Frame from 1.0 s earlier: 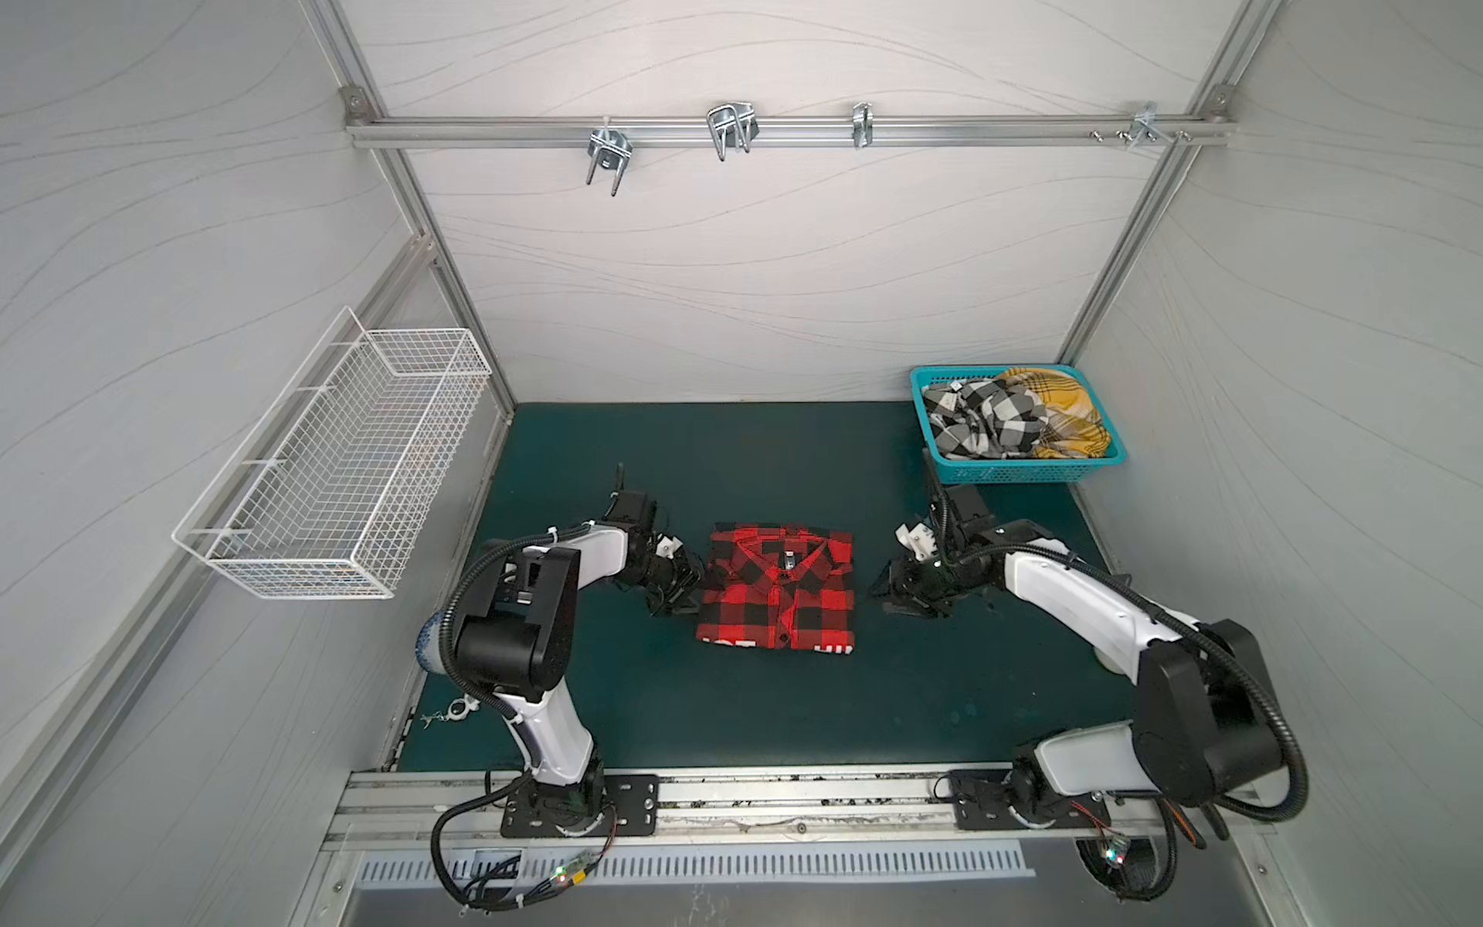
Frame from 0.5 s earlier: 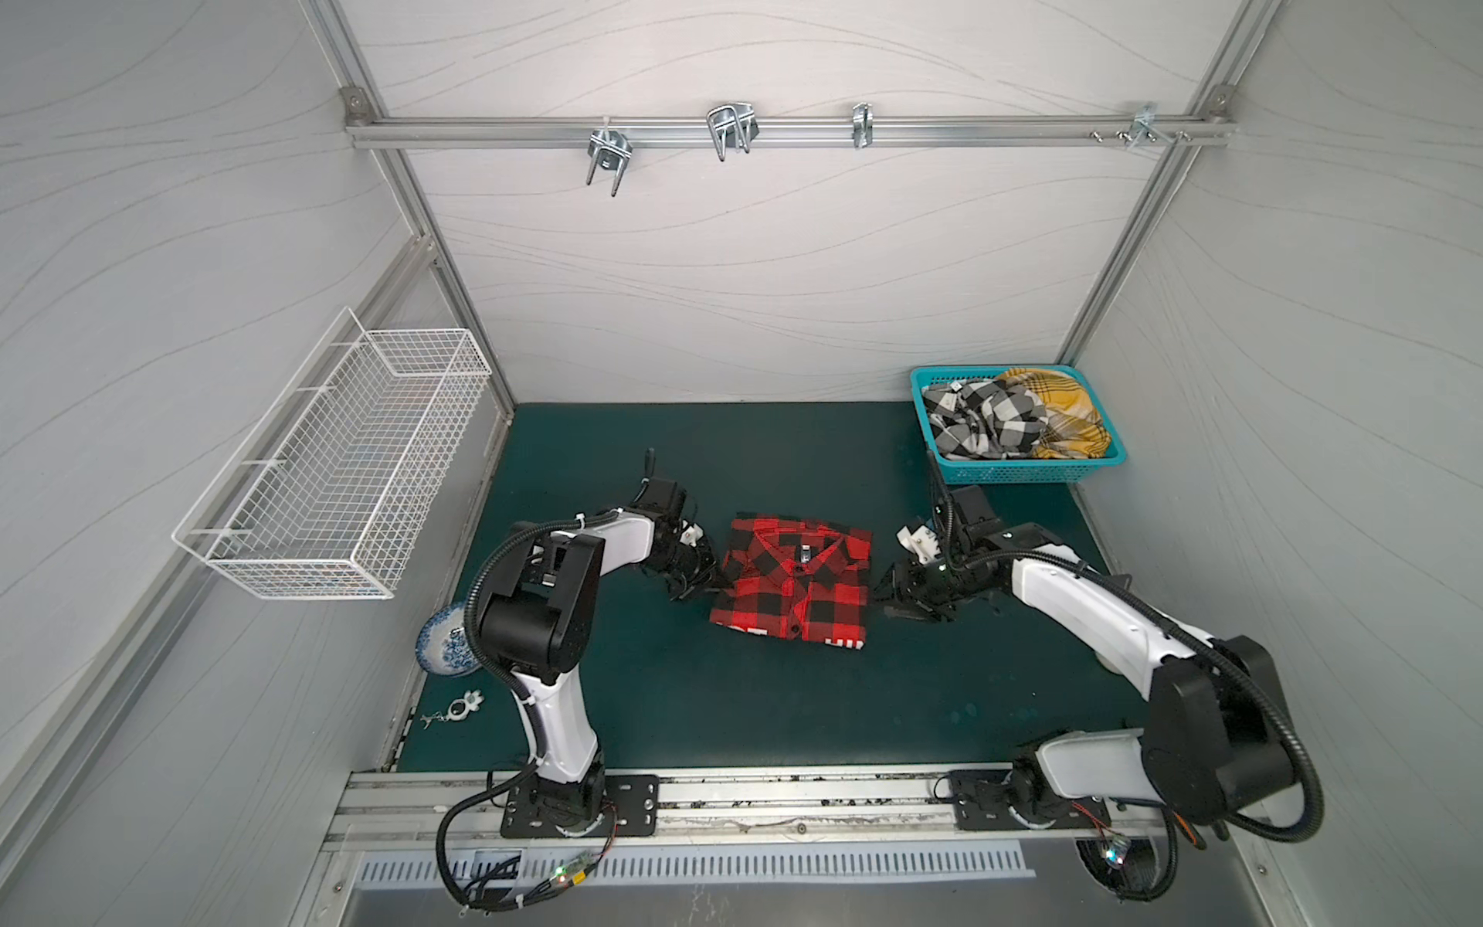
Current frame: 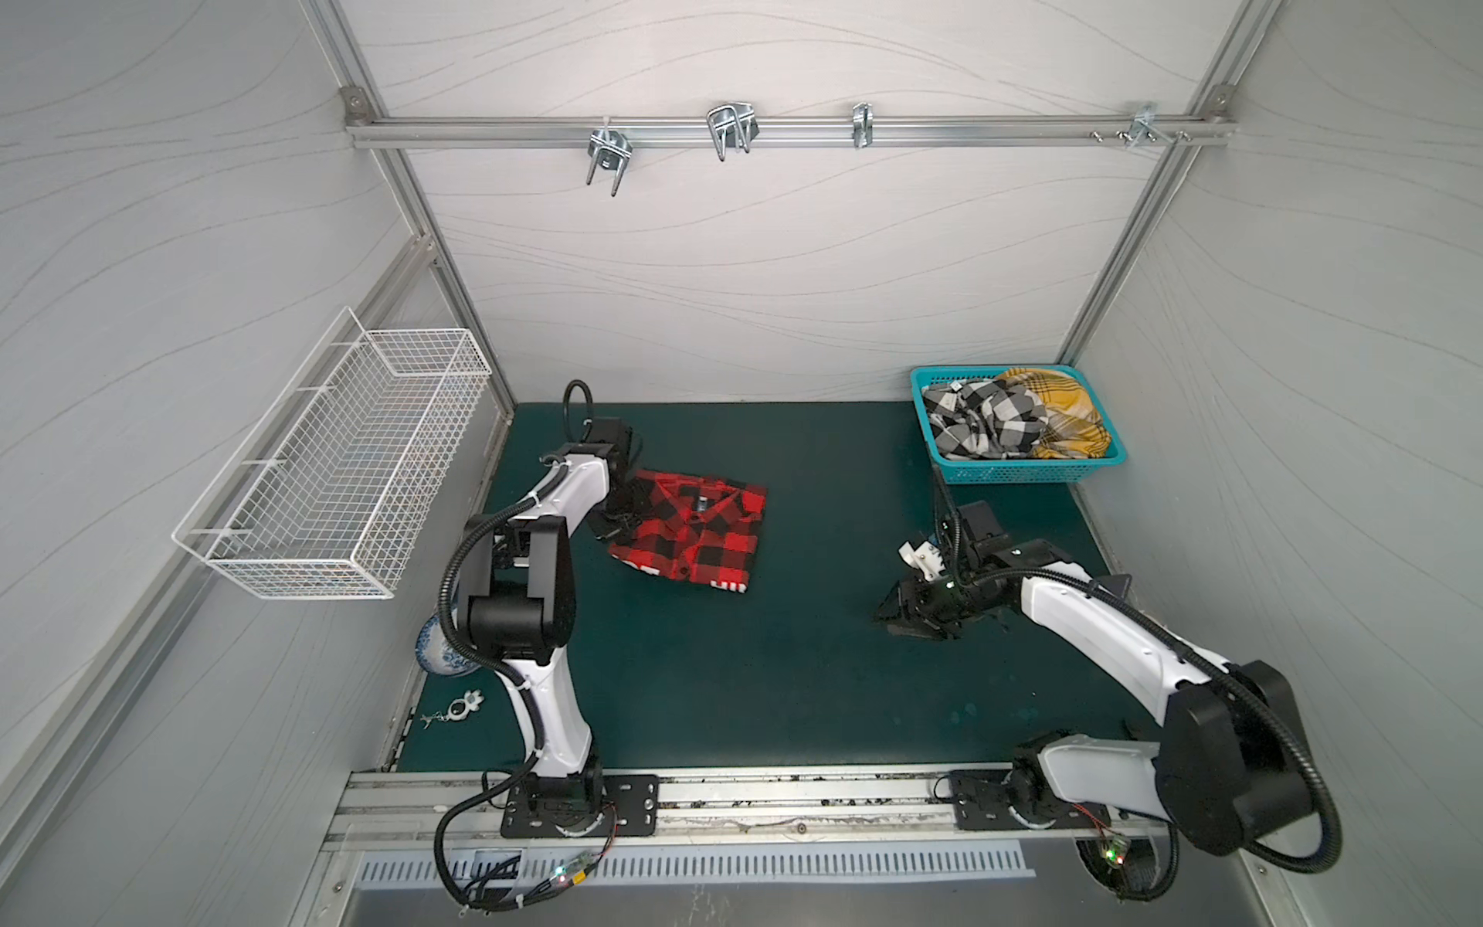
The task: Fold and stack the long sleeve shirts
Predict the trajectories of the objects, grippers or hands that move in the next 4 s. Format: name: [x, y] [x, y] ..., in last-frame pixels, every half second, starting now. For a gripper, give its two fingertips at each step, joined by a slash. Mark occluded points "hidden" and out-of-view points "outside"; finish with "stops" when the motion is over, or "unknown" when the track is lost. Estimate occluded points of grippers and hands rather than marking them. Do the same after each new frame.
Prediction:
red and black plaid shirt: [688, 528] [623, 477] [591, 473] stops
left gripper: [630, 514]/[626, 524] [584, 452]/[579, 461] [558, 450]/[554, 459] [560, 462]/[552, 475] [649, 461]/[656, 489] [623, 483]/[649, 503] [578, 509]/[622, 517] [557, 536]/[640, 536] [558, 531]/[642, 531]
right gripper: [874, 616]/[887, 630] [876, 623]/[890, 640] [871, 635]/[887, 649] [884, 608]/[898, 626] [925, 547]/[941, 567] [949, 554]/[964, 558] [968, 572]/[982, 556] [937, 556]/[944, 535] [932, 554]/[937, 533]

